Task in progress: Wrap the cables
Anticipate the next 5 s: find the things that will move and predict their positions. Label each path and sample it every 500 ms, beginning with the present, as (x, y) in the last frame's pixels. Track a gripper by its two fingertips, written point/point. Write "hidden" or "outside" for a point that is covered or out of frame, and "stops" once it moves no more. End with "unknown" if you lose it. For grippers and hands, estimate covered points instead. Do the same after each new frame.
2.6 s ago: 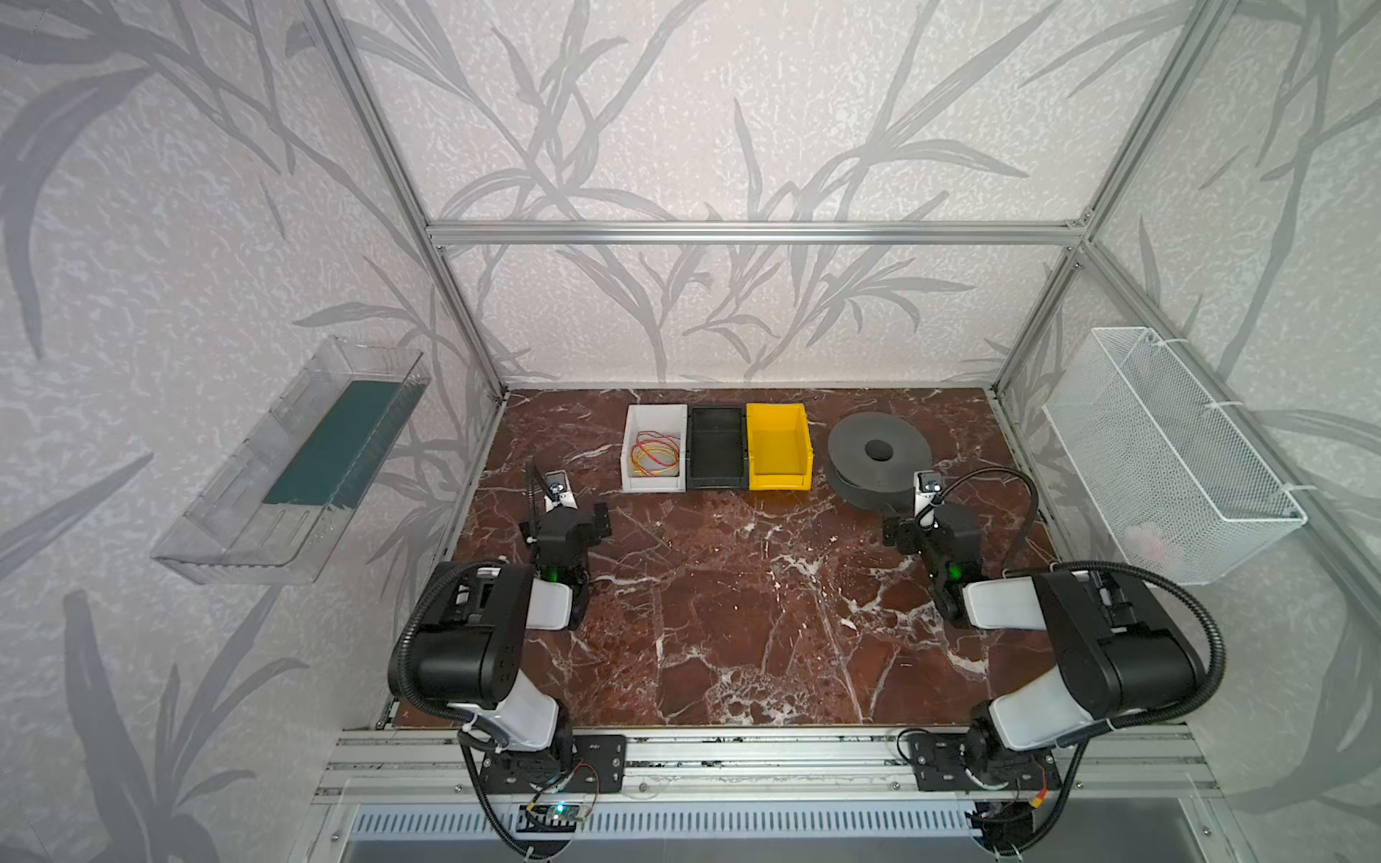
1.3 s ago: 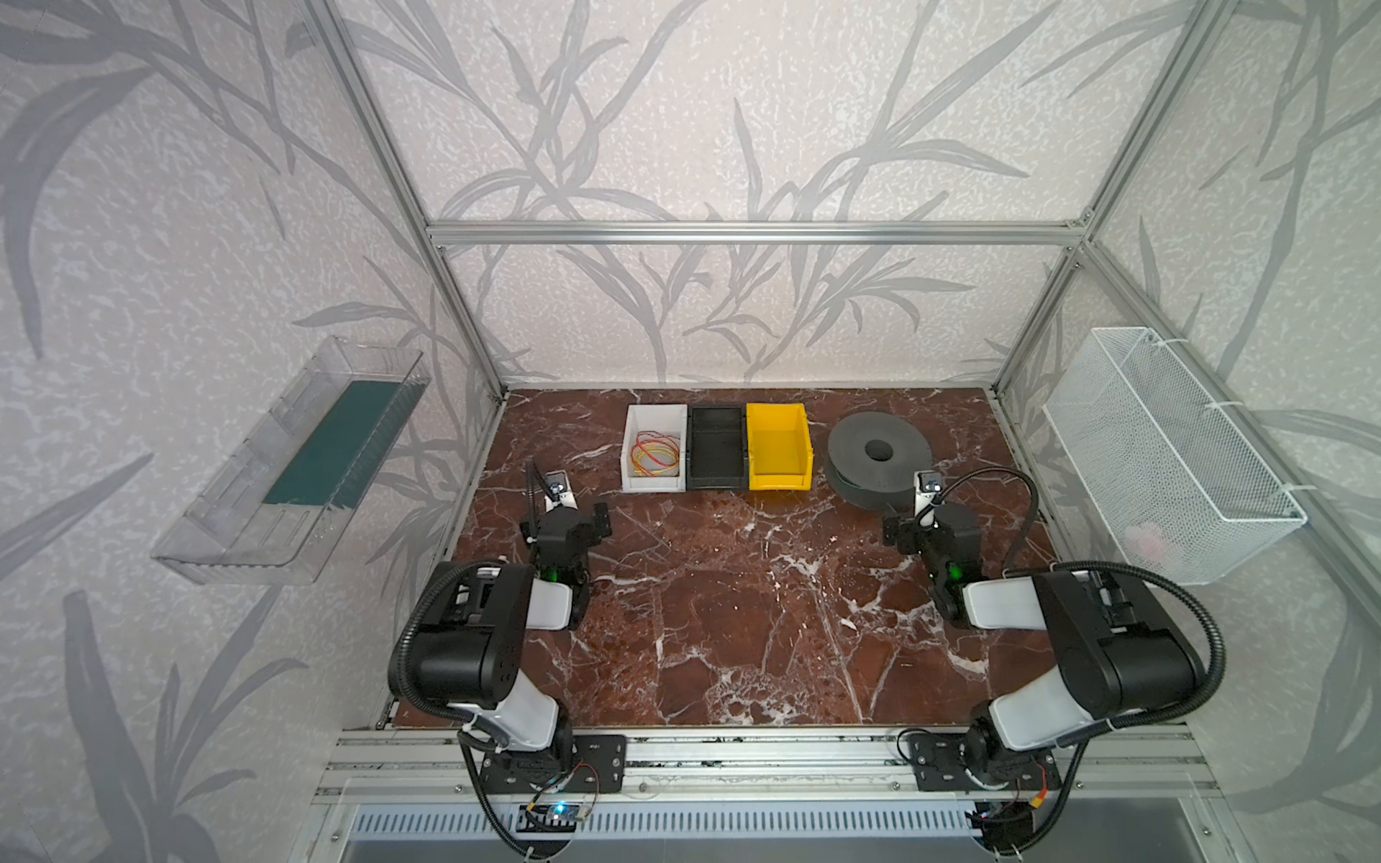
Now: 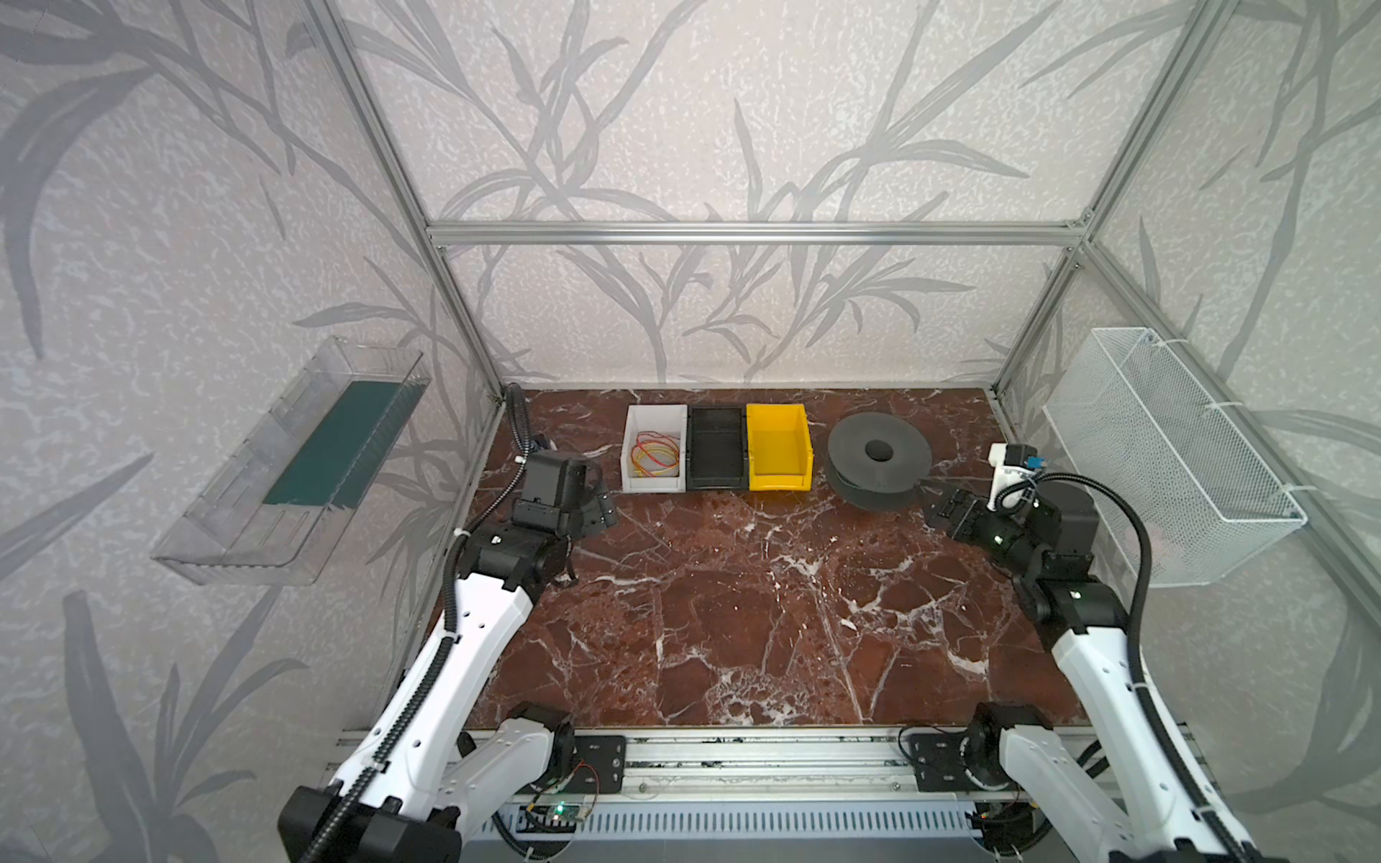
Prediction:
grey spool: (878, 460) (878, 460) (878, 460) (878, 460) (875, 453) (876, 456) (893, 484) (878, 508) (757, 597) (720, 593) (708, 595)
robot's left gripper: (547, 513)/(600, 495) (552, 525)/(609, 506) (571, 523)/(623, 508) (577, 511)/(626, 495) (582, 510)/(630, 495) (586, 501)/(633, 488) (597, 506)/(642, 493) (593, 515)/(637, 502) (592, 527)/(636, 515) stops
robot's right gripper: (917, 482)/(953, 493) (900, 489)/(937, 511) (892, 483)/(921, 511) (884, 467)/(902, 490) (887, 459)/(892, 467) (896, 450)/(897, 451) (915, 487)/(916, 488) (901, 505)/(901, 506) (772, 583)/(773, 584) (734, 573)/(734, 574) (733, 581)/(735, 582)

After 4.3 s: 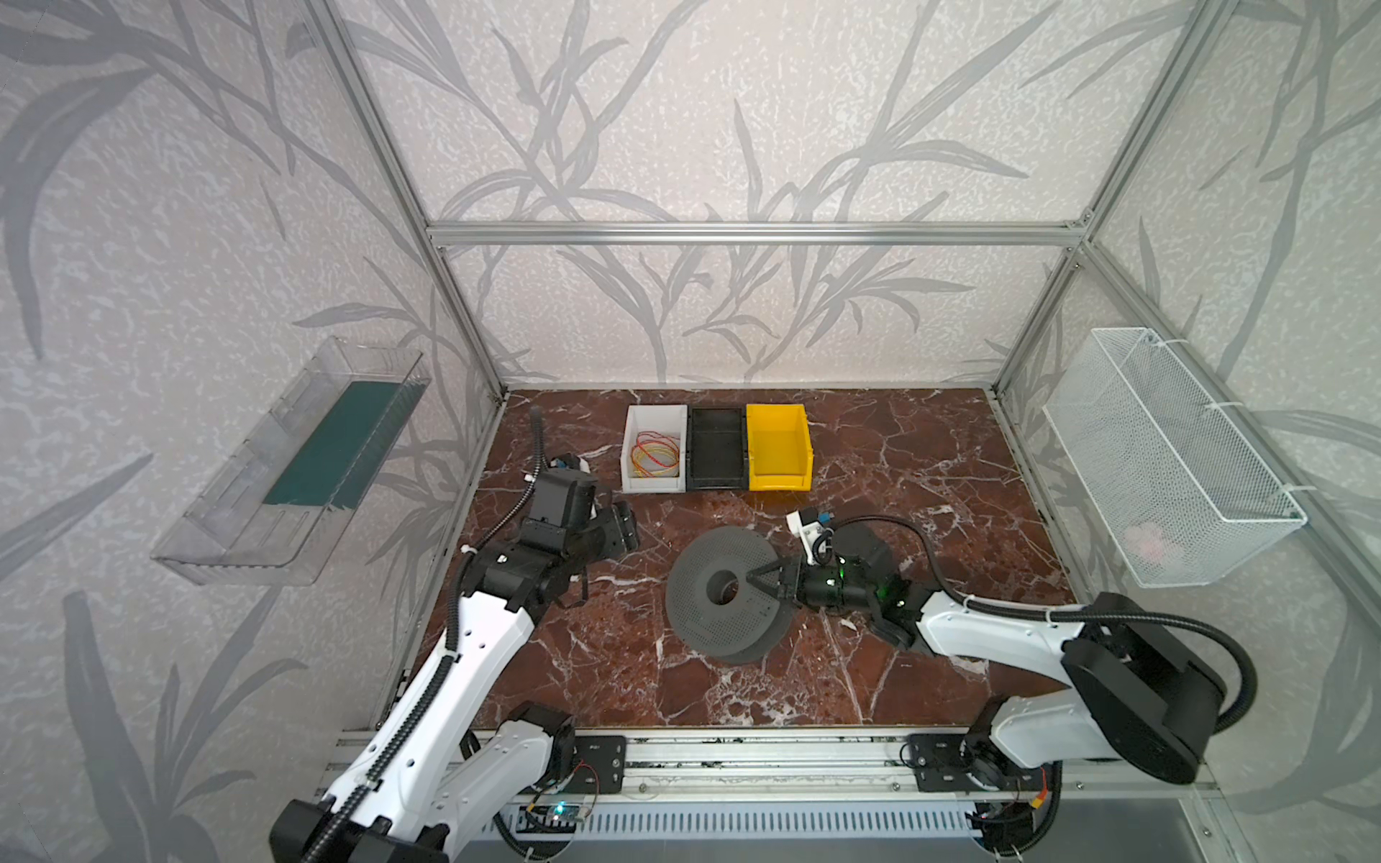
red cable: (656, 453) (656, 453) (656, 453) (656, 453) (656, 453) (656, 453) (656, 453) (656, 453) (673, 456) (702, 460) (729, 469)
robot's left gripper: (592, 530)/(635, 517) (597, 532)/(638, 518) (598, 528)/(643, 513) (600, 534)/(643, 522) (624, 471)/(654, 463) (631, 465)/(654, 457) (643, 458)/(661, 450) (653, 443)/(654, 442) (647, 426)/(647, 426) (664, 413)/(664, 413) (713, 482)/(713, 482)
robot's right gripper: (748, 576)/(748, 577) (731, 578)/(731, 579) (742, 588)/(754, 594) (775, 579)/(805, 576) (784, 551)/(817, 542) (790, 547)/(823, 542) (786, 549)/(818, 544) (787, 548)/(819, 544) (802, 545)/(833, 541) (830, 498)/(859, 497) (817, 476)/(827, 477)

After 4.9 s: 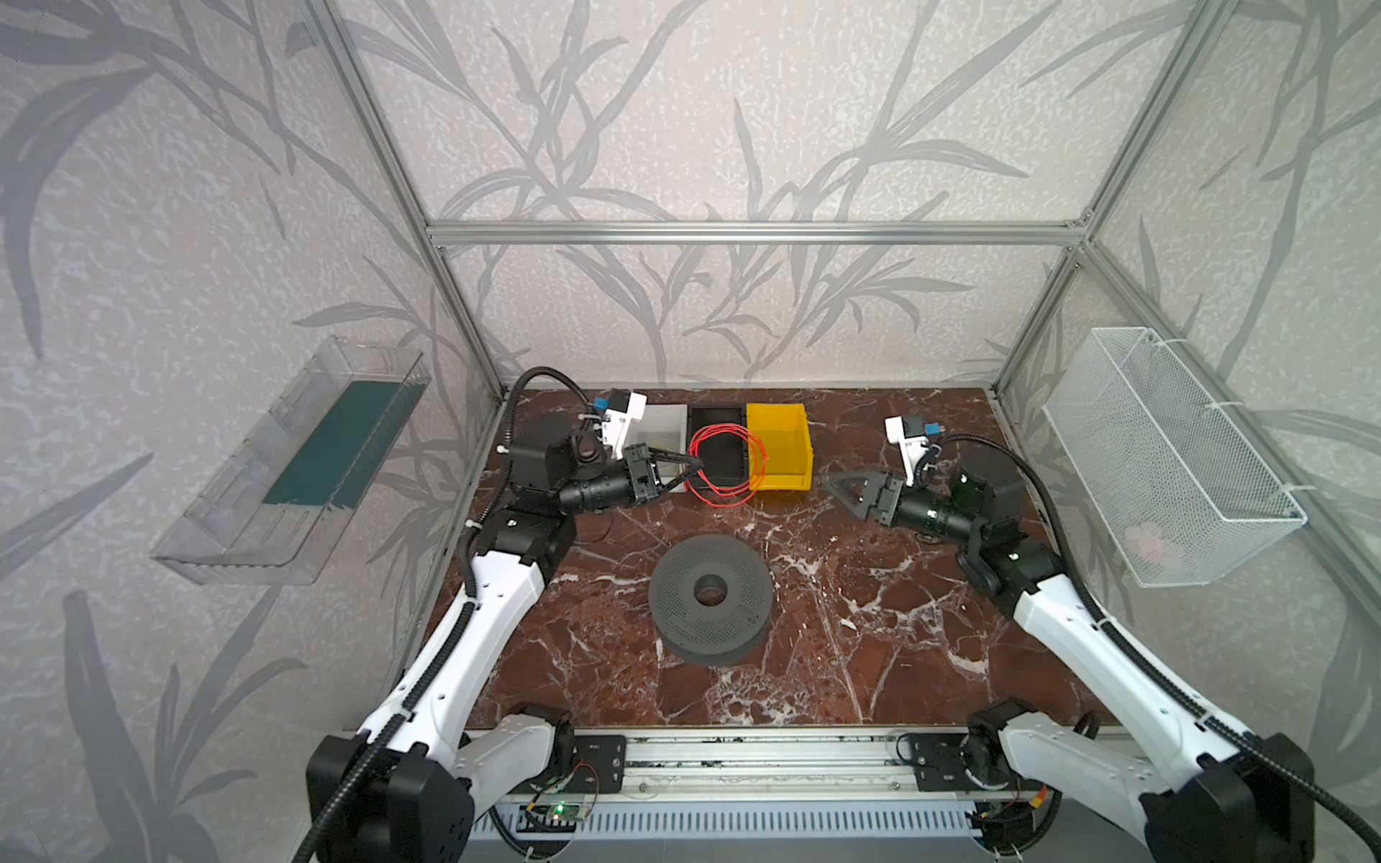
red cable: (725, 464) (745, 489) (754, 503) (756, 507) (757, 507) (757, 507) (758, 507) (763, 504) (772, 496) stops
robot's left gripper: (700, 465)/(700, 465) (728, 495)/(728, 495) (730, 500)/(730, 500) (730, 502)/(730, 502) (731, 502)/(731, 502) (731, 504)/(731, 504) (731, 504)/(731, 504) (730, 504)/(730, 504) (726, 492)/(726, 492) (712, 484)/(712, 484) (713, 478)/(713, 478)
robot's right gripper: (823, 478)/(836, 479) (789, 495)/(794, 493) (806, 494)/(809, 494) (801, 509)/(804, 508) (780, 522)/(783, 521) (812, 524)/(819, 519) (779, 533)/(785, 530) (765, 511)/(768, 509) (821, 492)/(821, 492) (883, 507)/(883, 507) (857, 513)/(874, 514)

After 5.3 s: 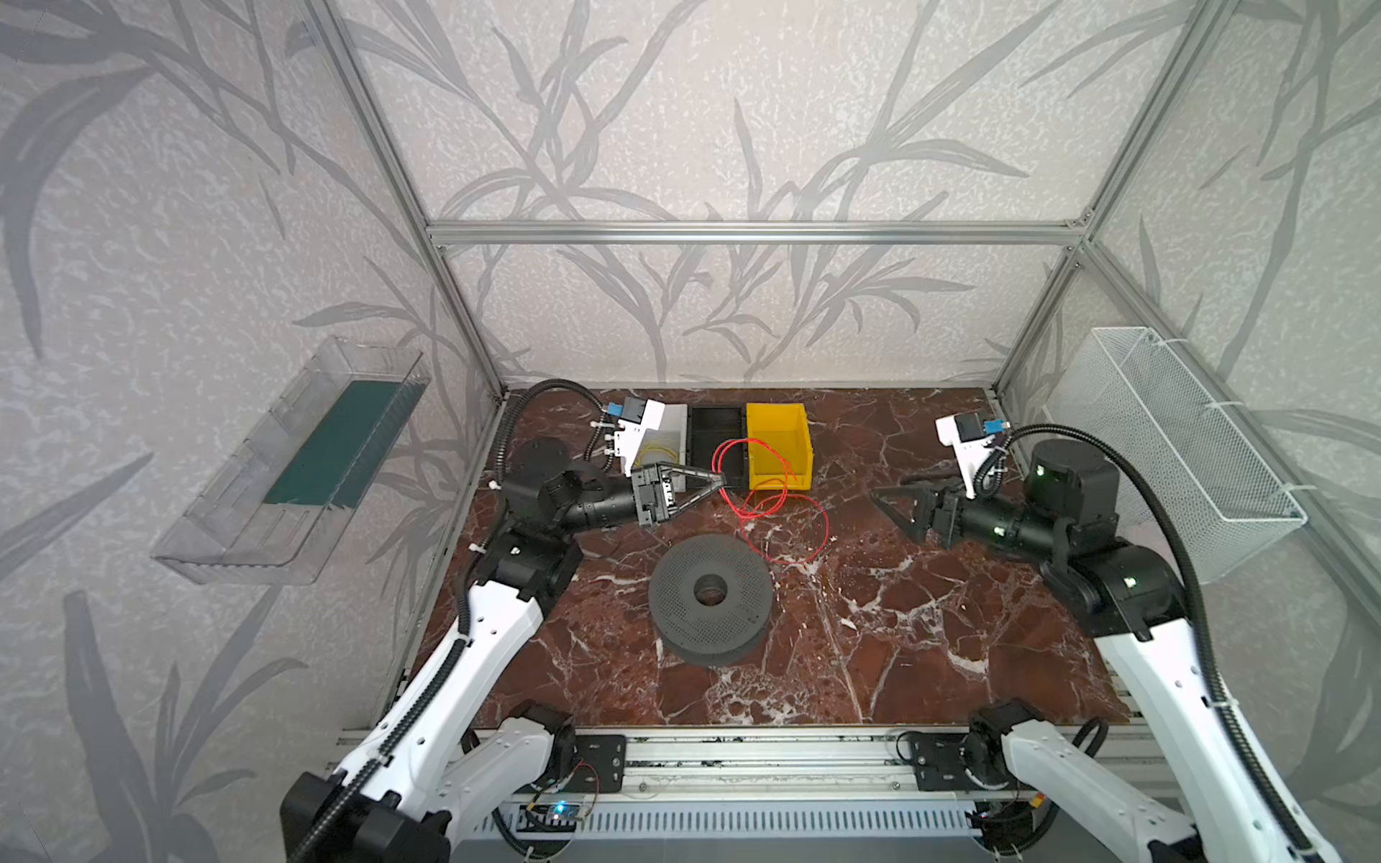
red cable: (766, 501) (777, 533) (770, 503) (779, 519) (792, 535) (799, 556) (810, 592) (818, 637) (816, 657) stops
robot's left gripper: (721, 482)/(721, 482) (727, 503)/(727, 503) (727, 488)/(727, 488) (729, 493)/(729, 493) (729, 488)/(729, 488) (732, 489)/(732, 489) (695, 486)/(710, 487) (707, 425)/(721, 435) (755, 497)/(769, 515) (758, 503)/(770, 523) (760, 512)/(768, 529)
robot's right gripper: (872, 492)/(897, 480) (814, 484)/(827, 470) (810, 533)/(822, 505) (784, 536)/(802, 496) (765, 516)/(778, 486) (783, 517)/(783, 516) (792, 539)/(792, 539) (792, 609)/(792, 609) (785, 620)/(785, 620) (776, 617)/(776, 617) (769, 607)/(769, 607)

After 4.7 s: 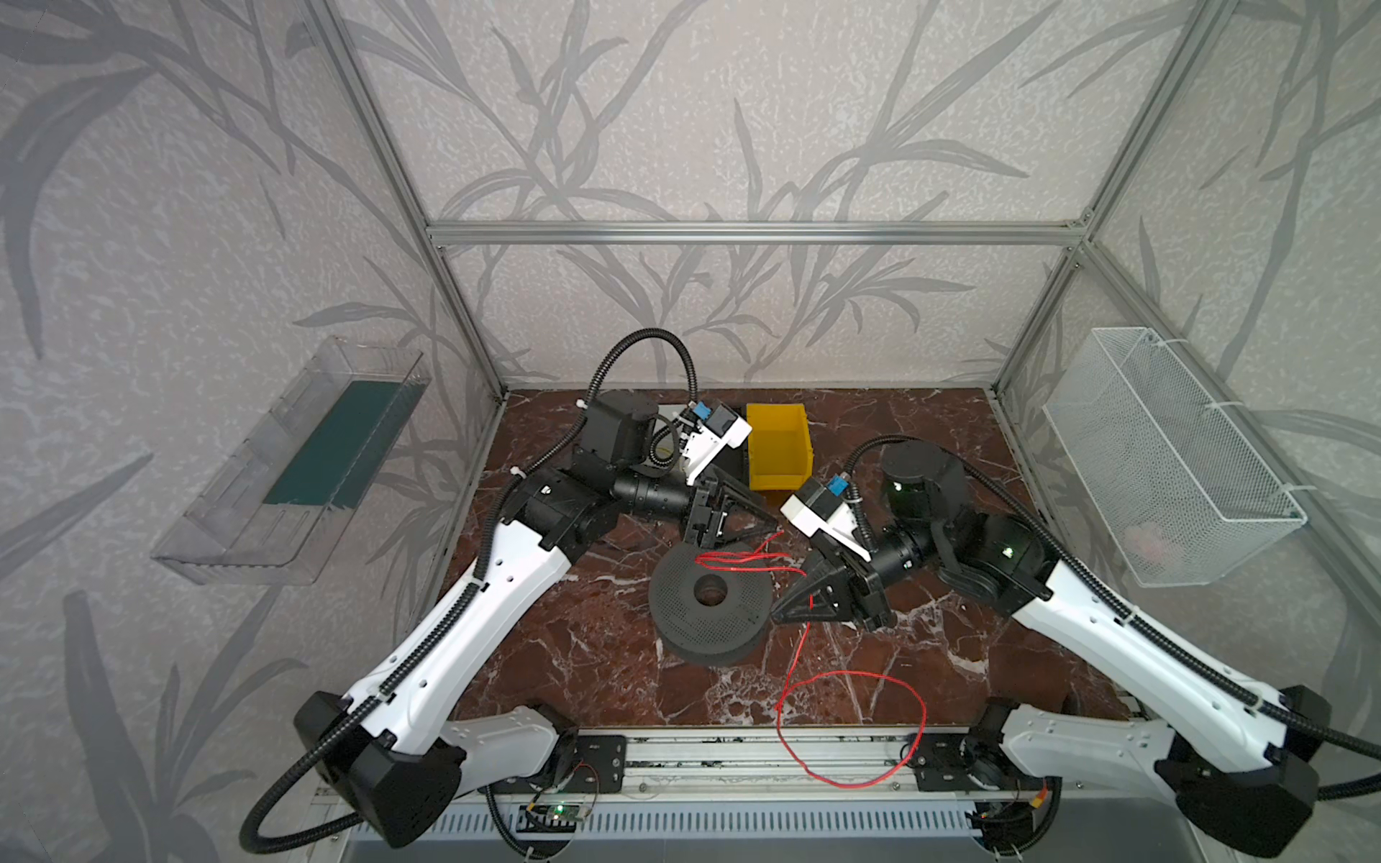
red cable: (814, 654) (809, 644) (803, 638) (794, 631) (788, 624) (797, 607) (795, 570) (782, 523) (777, 507) (774, 499) (785, 520)
robot's left gripper: (763, 505)/(773, 524) (744, 495)/(754, 514) (750, 504)/(756, 525) (753, 517)/(757, 535) (754, 530)/(754, 530) (679, 459)/(679, 459) (613, 434)/(613, 434) (504, 384)/(504, 384) (522, 379)/(522, 379) (573, 363)/(573, 363) (645, 371)/(645, 371)
robot's right gripper: (774, 615)/(774, 615) (769, 608)/(769, 607) (766, 606)/(766, 606) (755, 599)/(755, 599) (752, 595)/(752, 595) (794, 576)/(794, 576) (825, 568)/(825, 568) (884, 546)/(884, 546) (900, 527)/(900, 527) (879, 555)/(915, 548) (846, 477)/(871, 451)

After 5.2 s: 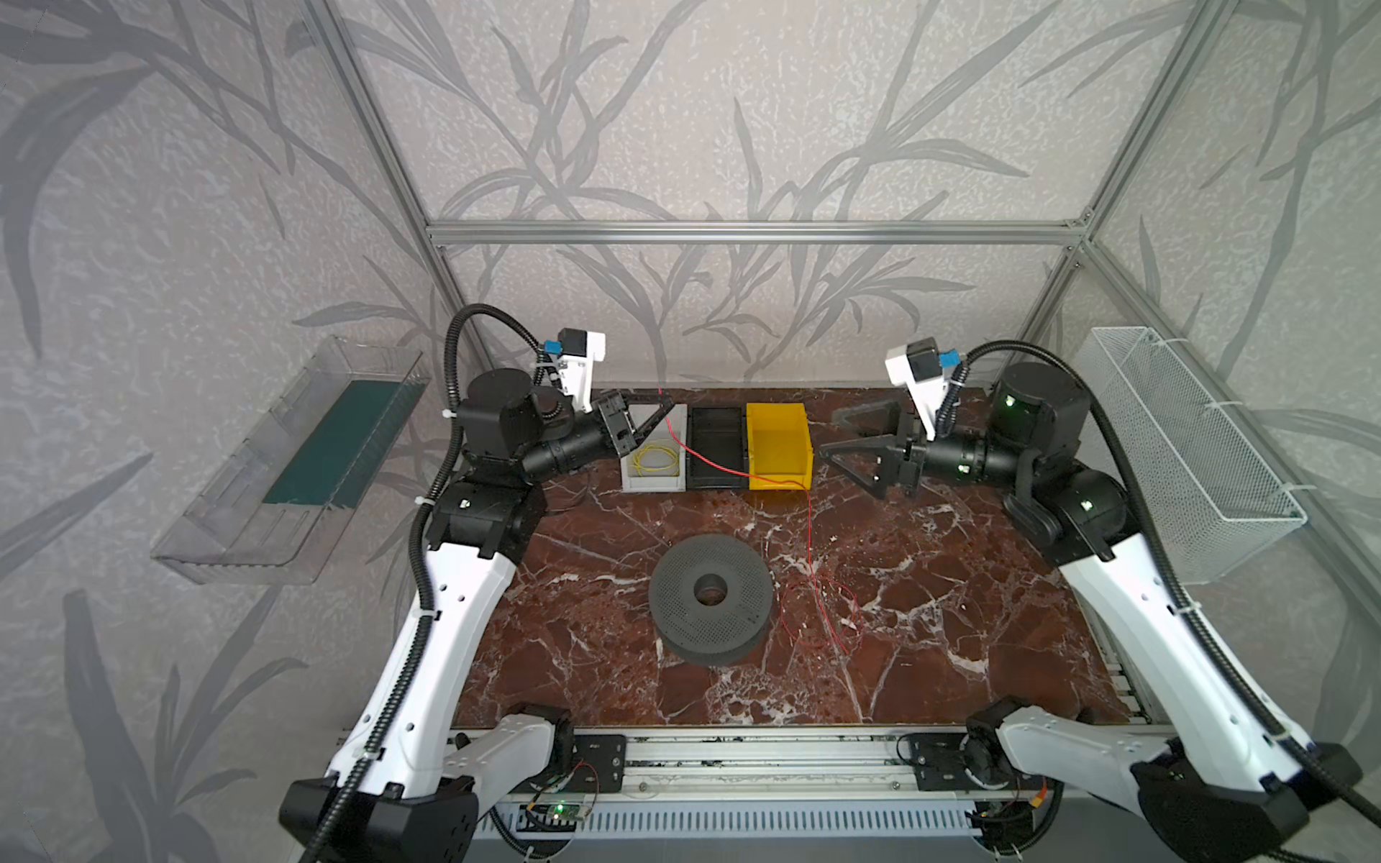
red cable: (794, 539) (807, 602) (791, 636) (795, 608) (788, 602) (788, 605) (785, 590) (766, 580) (766, 580) (749, 548) (736, 552)
robot's left gripper: (669, 402)/(670, 402) (678, 420)/(678, 420) (670, 400)/(670, 400) (617, 376)/(617, 376) (590, 375)/(590, 375) (574, 372)/(579, 365) (564, 412)/(588, 389) (700, 509)/(720, 504) (709, 473)/(726, 470) (723, 457)/(723, 457) (698, 458)/(698, 458)
robot's right gripper: (820, 450)/(831, 418) (745, 519)/(731, 489) (751, 572)/(749, 562) (760, 553)/(760, 553) (760, 556)/(760, 556) (755, 553)/(755, 553) (741, 525)/(741, 525) (710, 520)/(710, 520) (703, 531)/(703, 531) (702, 536)/(702, 536) (716, 534)/(726, 515)

